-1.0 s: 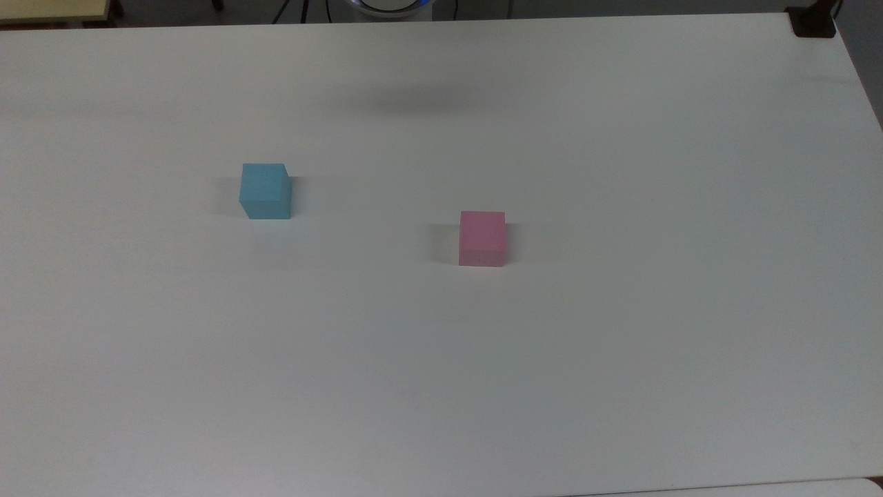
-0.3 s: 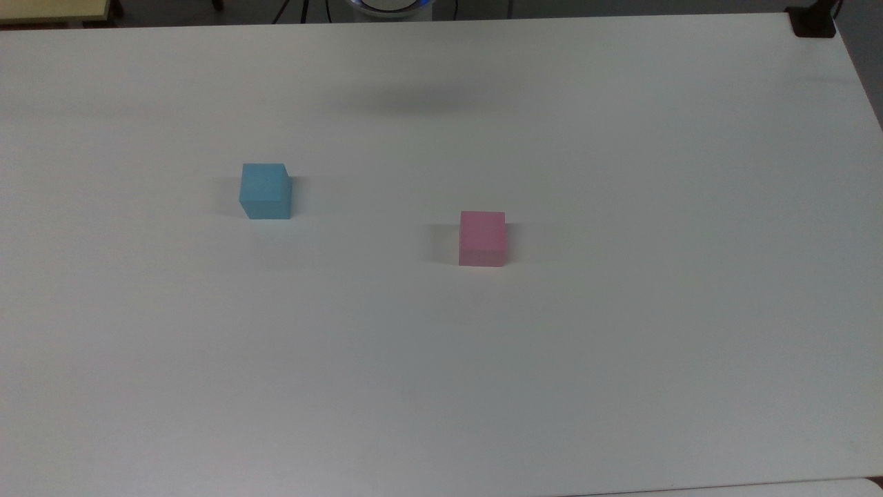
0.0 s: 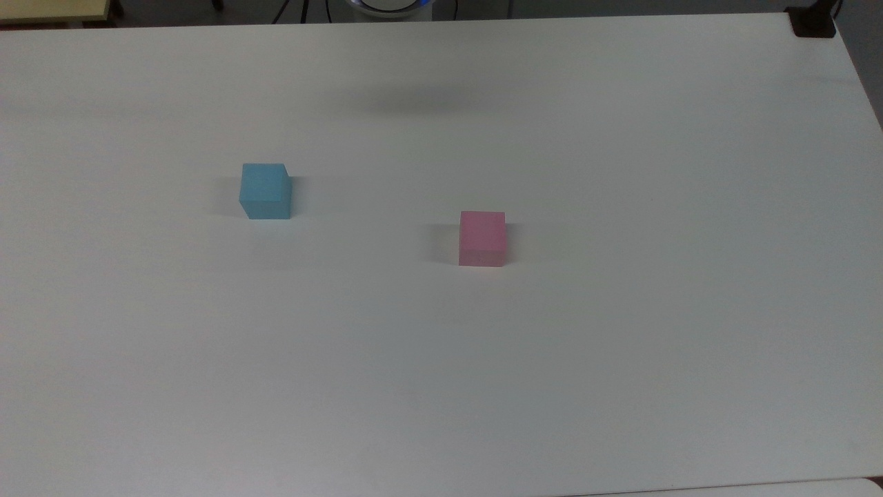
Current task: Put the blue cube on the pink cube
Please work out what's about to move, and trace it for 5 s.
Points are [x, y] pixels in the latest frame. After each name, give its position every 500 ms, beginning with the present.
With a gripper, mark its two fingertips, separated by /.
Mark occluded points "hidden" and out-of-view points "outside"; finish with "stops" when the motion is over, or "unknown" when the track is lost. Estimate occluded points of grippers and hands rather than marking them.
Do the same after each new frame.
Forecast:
blue cube: [265, 191] [265, 191] [265, 191] [265, 191] [265, 191] [272, 188] [310, 172] [391, 169] [468, 195] [489, 213] [492, 218]
gripper: outside outside/[311, 3] [208, 64]/[282, 63] [218, 142]/[282, 141] [231, 170]/[291, 168] [242, 189]/[294, 188] [278, 178]/[317, 175] [370, 163]/[415, 164] [449, 191]/[492, 193] [469, 204]/[514, 206] [464, 203]/[528, 207]

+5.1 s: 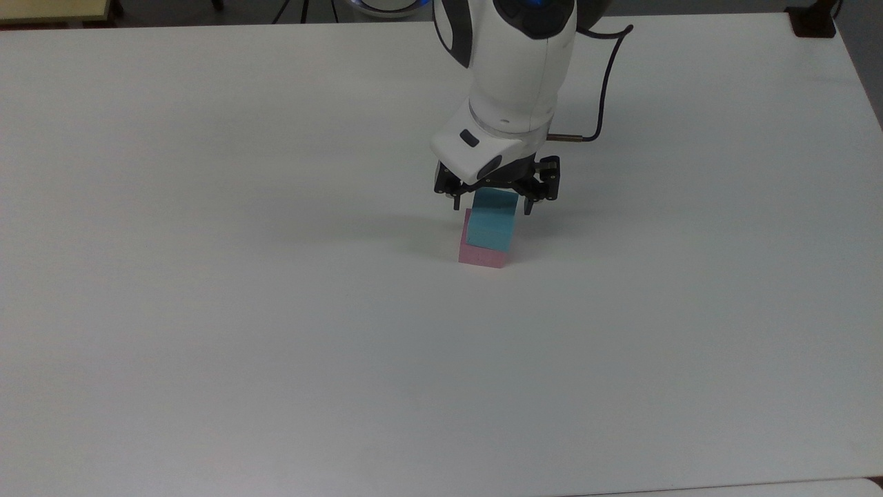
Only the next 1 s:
gripper: [463, 204]/[527, 207] [410, 138]/[484, 148] [298, 32]/[373, 53]

